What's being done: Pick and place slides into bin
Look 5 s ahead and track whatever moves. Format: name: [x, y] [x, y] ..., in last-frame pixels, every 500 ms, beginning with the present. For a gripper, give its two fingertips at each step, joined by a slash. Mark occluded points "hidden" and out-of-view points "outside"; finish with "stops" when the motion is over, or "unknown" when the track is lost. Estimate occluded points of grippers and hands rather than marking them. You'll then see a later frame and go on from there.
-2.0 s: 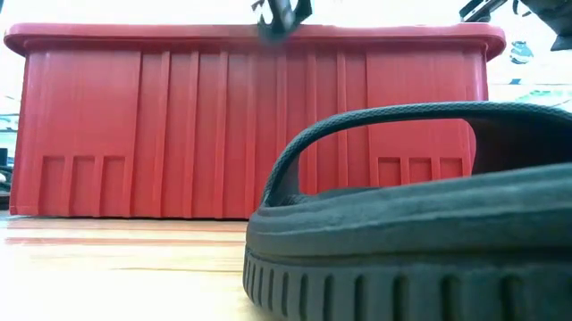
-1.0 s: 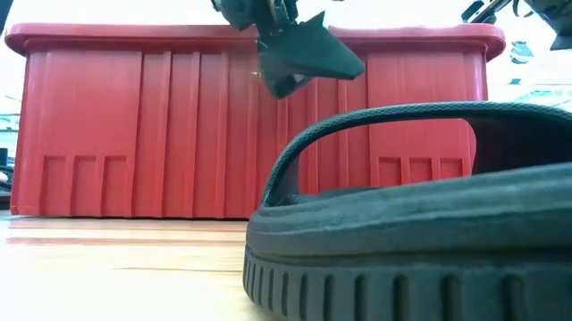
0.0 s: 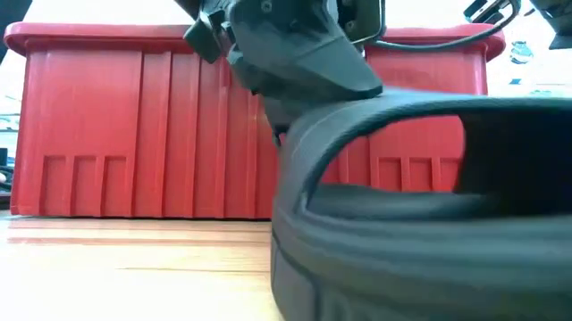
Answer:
black slide sandal: [433, 214] [366, 2] hidden hidden hidden hidden [224, 4] [236, 5] [190, 5] [148, 4] [125, 11]
left gripper: [374, 114]/[377, 90] outside outside outside outside outside outside [234, 14]/[231, 2] outside outside [143, 21]/[136, 11]
right gripper: outside outside outside outside [429, 1]/[433, 0] [426, 4]/[430, 2] [424, 12]/[428, 9] [421, 19]/[425, 15] [420, 23]/[423, 19] [418, 25]/[422, 21] [415, 26]/[418, 22]

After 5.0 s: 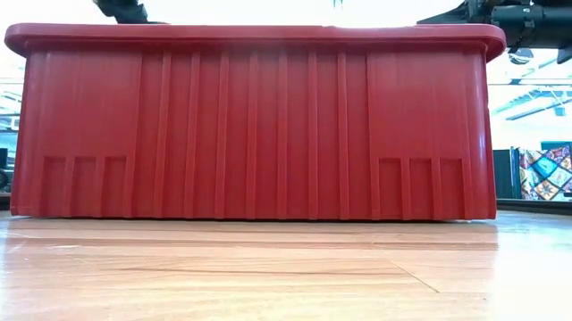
black slide sandal: [125, 11] [89, 4] [61, 25] [81, 35] [89, 42] [80, 32] [89, 21] [177, 21] hidden hidden hidden
left gripper: [143, 21]/[136, 11] outside [81, 37]/[83, 26] [90, 46]/[97, 38] [94, 47]/[101, 42] [76, 43]/[80, 36] [76, 37]/[80, 29] [163, 21]/[164, 12] [147, 40]/[150, 32] [131, 59]/[136, 52] [141, 78]/[148, 72]
right gripper: [415, 26]/[418, 22] [413, 29]/[416, 25] [411, 30]/[414, 26] [408, 30]/[411, 27] [401, 27]/[405, 23] [399, 25]/[402, 22] stops

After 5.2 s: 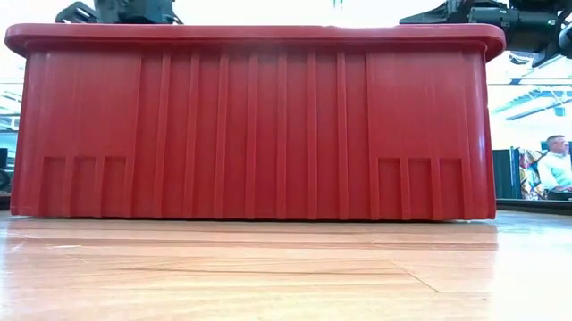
left gripper: [152, 85]/[159, 80] [159, 98]/[166, 95] [156, 103]/[177, 98] [143, 100]/[188, 96] [144, 95]/[188, 91] [152, 67]/[179, 61] [155, 16]/[131, 0] [88, 18]/[87, 0] [87, 13]/[88, 0] [103, 7]/[100, 0] [118, 0]/[113, 0]
right gripper: [398, 22]/[401, 20] [398, 22]/[401, 20] [398, 22]/[401, 19] [399, 19]/[402, 14] [399, 17]/[402, 12] [399, 17]/[402, 12] [400, 17]/[404, 13] [409, 26]/[413, 22] [422, 28]/[426, 24] [436, 28]/[439, 24] [450, 28]/[453, 24]

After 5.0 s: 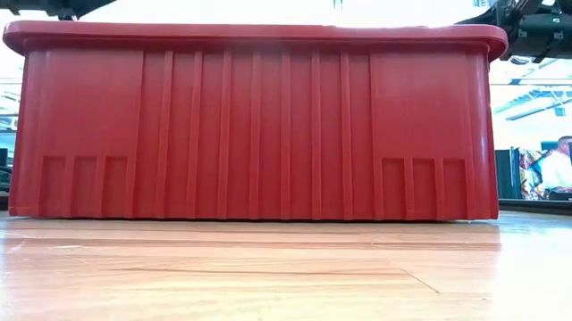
right gripper: [450, 28]/[453, 24] [432, 25]/[435, 21] [430, 17]/[434, 14] [432, 11]/[436, 6] stops

